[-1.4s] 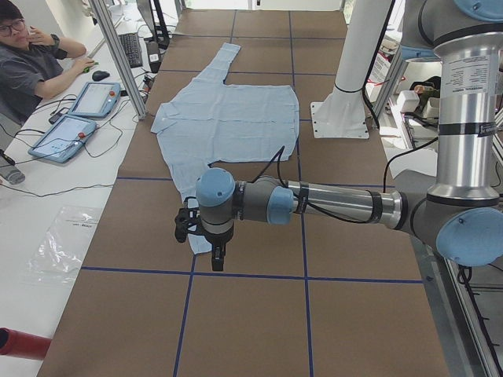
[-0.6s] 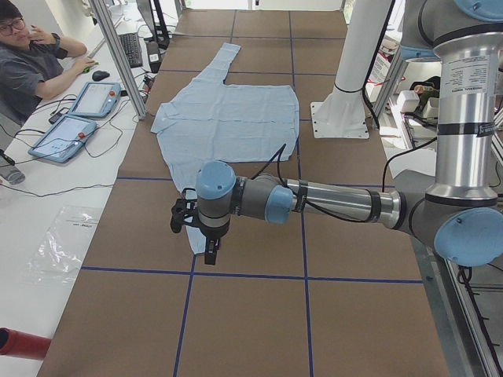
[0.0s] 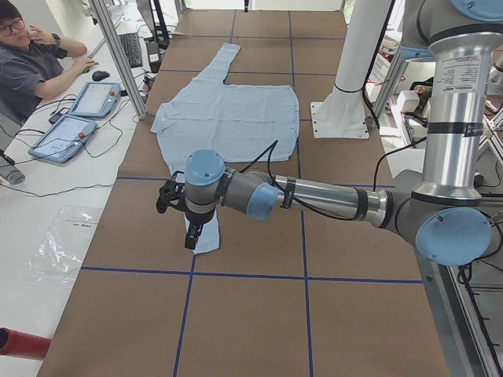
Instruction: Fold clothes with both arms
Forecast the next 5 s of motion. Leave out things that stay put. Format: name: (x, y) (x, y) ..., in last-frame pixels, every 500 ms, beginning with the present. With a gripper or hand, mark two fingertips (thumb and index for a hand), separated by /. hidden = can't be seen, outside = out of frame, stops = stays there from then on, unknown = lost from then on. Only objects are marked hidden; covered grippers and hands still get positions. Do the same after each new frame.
human hand on the left: (29, 38)/(30, 27) (29, 39)/(30, 27) (29, 39)/(29, 28) (28, 39)/(29, 28) (27, 39)/(27, 28) (26, 39)/(25, 28) (25, 37)/(22, 26) (23, 35)/(19, 24) (24, 36)/(20, 26) stops
robot's right gripper: (246, 13)/(246, 9) (233, 36)/(232, 31) (232, 49)/(231, 42) (236, 49)/(234, 43) (236, 48)/(235, 42) (236, 48)/(235, 43) (236, 48)/(235, 44) (235, 48)/(235, 46) (232, 45)/(232, 45) (226, 34)/(226, 34) (215, 31)/(215, 31)

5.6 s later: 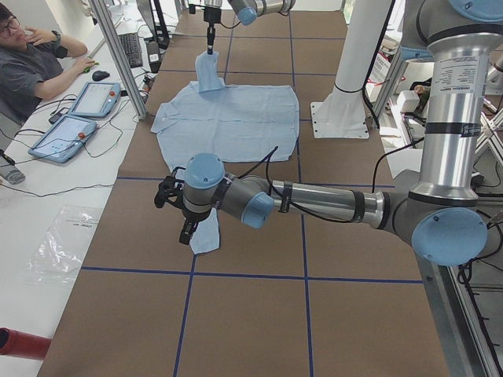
human hand on the left: (27, 39)/(24, 28) (25, 38)/(24, 26) (24, 37)/(24, 25) (23, 35)/(24, 22) (22, 31)/(23, 19) (21, 28)/(21, 17) stops
robot's left gripper: (187, 239)/(198, 214) (187, 240)/(198, 214) (187, 240)/(198, 215) (187, 242)/(198, 216) (186, 244)/(195, 218) (190, 244)/(194, 219) (201, 245)/(200, 223) (200, 257)/(199, 236) (202, 256)/(202, 238) stops
robot's right gripper: (210, 55)/(210, 55) (209, 82)/(209, 82) (206, 108)/(206, 108) (205, 125)/(204, 124) (207, 129)/(205, 121) (208, 117)/(207, 106) (210, 92)/(210, 81) (218, 79)/(217, 68) stops

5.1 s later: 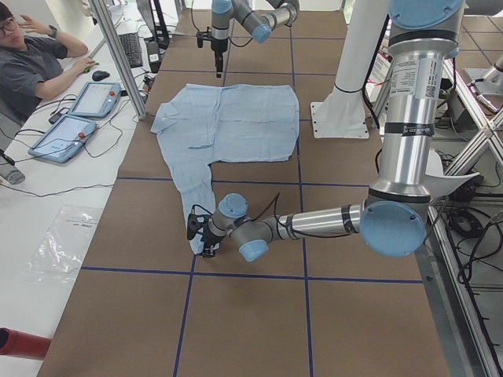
light blue shirt: (221, 134) (221, 134) (221, 134) (221, 134) (221, 134) (221, 133) (222, 130) (223, 127) (224, 126) stops
human hand on the left: (20, 26)/(20, 16) (21, 26)/(20, 15) (21, 26)/(20, 15) (20, 26)/(19, 16) (19, 26)/(17, 17) (20, 27)/(17, 17) (21, 27)/(17, 18) (22, 27)/(17, 18) (26, 28)/(20, 20) (30, 29)/(24, 21) (33, 30)/(27, 22)
robot's left gripper: (203, 254)/(203, 241) (203, 255)/(204, 243) (203, 255)/(203, 244) (202, 249)/(202, 247) (199, 236)/(199, 236) (185, 192)/(185, 191) (179, 134)/(179, 133) (180, 90)/(180, 90) (191, 75)/(191, 75) (201, 76)/(201, 76) (203, 85)/(203, 85)
robot's right gripper: (219, 78)/(218, 68) (219, 78)/(218, 68) (219, 78)/(218, 68) (220, 78)/(218, 68) (223, 75)/(222, 65) (228, 66)/(226, 56) (233, 57)/(230, 48) (235, 54)/(232, 44) stops

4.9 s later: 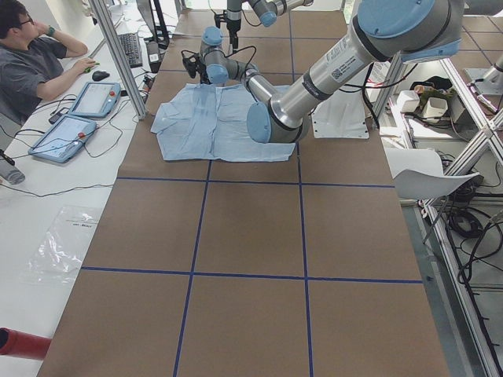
robot's left gripper: (203, 83)/(203, 83) (208, 86)/(208, 85) (214, 86)/(209, 73) (215, 99)/(211, 83) (223, 121)/(222, 105) (234, 140)/(235, 123) (235, 145)/(236, 127) stops
robot's right gripper: (235, 54)/(232, 44) (235, 54)/(232, 45) (234, 54)/(232, 45) (239, 64)/(238, 56) (256, 78)/(257, 70) (274, 86)/(274, 78) (284, 83)/(284, 75) (290, 87)/(289, 79) (291, 91)/(290, 83) stops

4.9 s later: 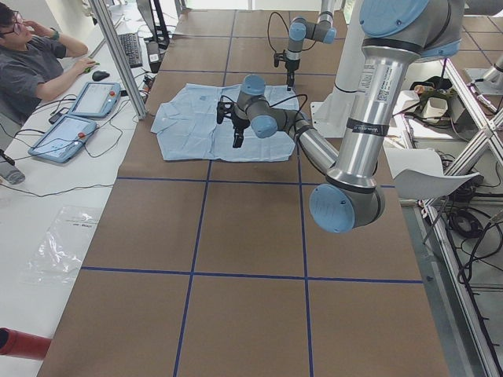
robot's left gripper: (235, 147)/(235, 130) (235, 148)/(235, 131) (234, 149)/(235, 132) (235, 151)/(235, 134) (256, 153)/(252, 135) (281, 153)/(275, 138) (285, 156)/(279, 143) (286, 160)/(280, 148) (286, 162)/(282, 151) stops

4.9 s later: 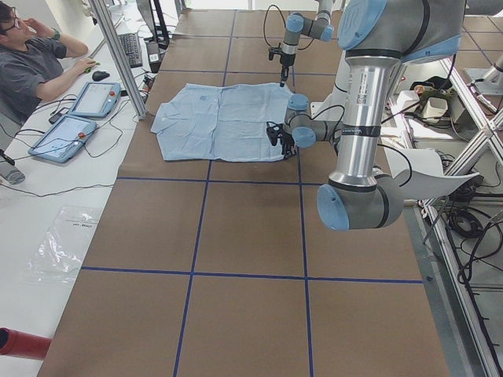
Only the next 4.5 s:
light blue shirt: (226, 123) (225, 122) (224, 121) (223, 120) (222, 121) (220, 121) (218, 121) (216, 121) (213, 121) (206, 122)
human hand on the left: (30, 29)/(23, 21) (30, 29)/(23, 21) (30, 29)/(23, 21) (30, 28)/(22, 20) (32, 24)/(26, 16) (41, 15)/(36, 8) (48, 7)/(46, 1) (45, 8)/(42, 1) (39, 11)/(35, 4) (31, 17)/(26, 11)
robot's left gripper: (286, 159)/(283, 153) (285, 156)/(284, 155) (285, 148)/(285, 147) (285, 143)/(285, 143) (277, 144)/(277, 143) (272, 142)/(272, 142) (274, 141)/(274, 141) (274, 139)/(274, 139) (266, 134)/(266, 133) (241, 131)/(241, 131)
robot's right gripper: (282, 87)/(282, 87) (282, 87)/(282, 87) (280, 85)/(280, 85) (275, 79)/(275, 79) (270, 75)/(270, 75) (267, 71)/(267, 71) (263, 67)/(263, 67) (261, 66)/(261, 66) (255, 63)/(255, 63) (240, 63)/(240, 63)

